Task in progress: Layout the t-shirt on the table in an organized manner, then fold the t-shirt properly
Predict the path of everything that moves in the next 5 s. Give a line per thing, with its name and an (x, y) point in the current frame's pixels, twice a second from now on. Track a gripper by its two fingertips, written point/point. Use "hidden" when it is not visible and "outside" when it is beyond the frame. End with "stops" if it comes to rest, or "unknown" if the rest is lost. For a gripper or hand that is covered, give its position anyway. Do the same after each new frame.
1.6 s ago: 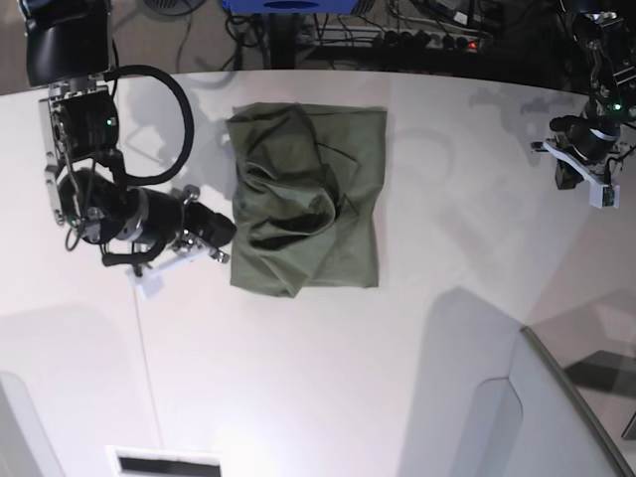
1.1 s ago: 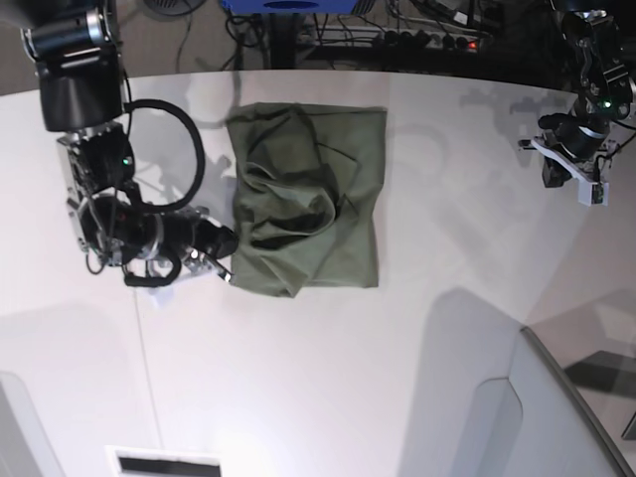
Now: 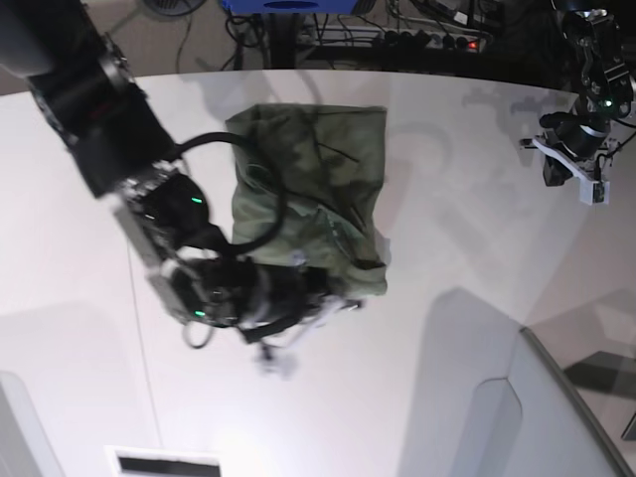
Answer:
olive green t-shirt: (309, 199) (309, 199) (310, 200) (310, 200) (310, 200) (310, 200) (310, 200) (310, 200) (311, 200) (322, 201) (346, 190)
robot's left gripper: (551, 183)/(551, 183) (548, 190)/(548, 190) (548, 187)/(548, 187) (508, 203)/(507, 203) (363, 231)/(363, 231) (378, 176)/(377, 176) (441, 228)/(440, 228) (418, 208)/(388, 208) (382, 204)/(343, 202) (370, 209)/(367, 208) (410, 212)/(409, 209)
robot's right gripper: (347, 297)/(346, 296) (253, 213)/(253, 213) (322, 157)/(322, 156) (314, 213)/(313, 213) (209, 219)/(209, 219) (227, 195)/(227, 195) (221, 196)/(221, 195) (221, 195)/(221, 195) (215, 195)/(214, 195) (213, 191)/(213, 191) (211, 191)/(211, 191)

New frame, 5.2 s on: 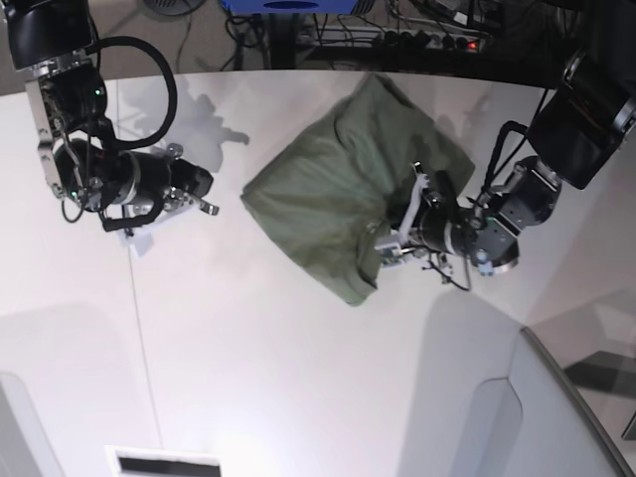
olive green t-shirt: (356, 186) (323, 184) (290, 183) (276, 182) stops
robot's left gripper: (393, 218)/(392, 215) (300, 231)/(300, 228) (281, 236)/(280, 232) (282, 240)/(282, 234) (286, 335)/(282, 273) (300, 221)/(300, 221) (335, 156)/(335, 156) (355, 141)/(355, 141) (393, 181)/(393, 181) (460, 40)/(460, 39) outside
robot's right gripper: (210, 191)/(210, 191) (147, 212)/(147, 211) (139, 204)/(139, 203) (139, 203)/(139, 203) (141, 203)/(141, 202) (221, 181)/(221, 181) (259, 142)/(259, 142) (246, 131)/(246, 131) (162, 156)/(162, 156) (118, 15)/(118, 15) outside

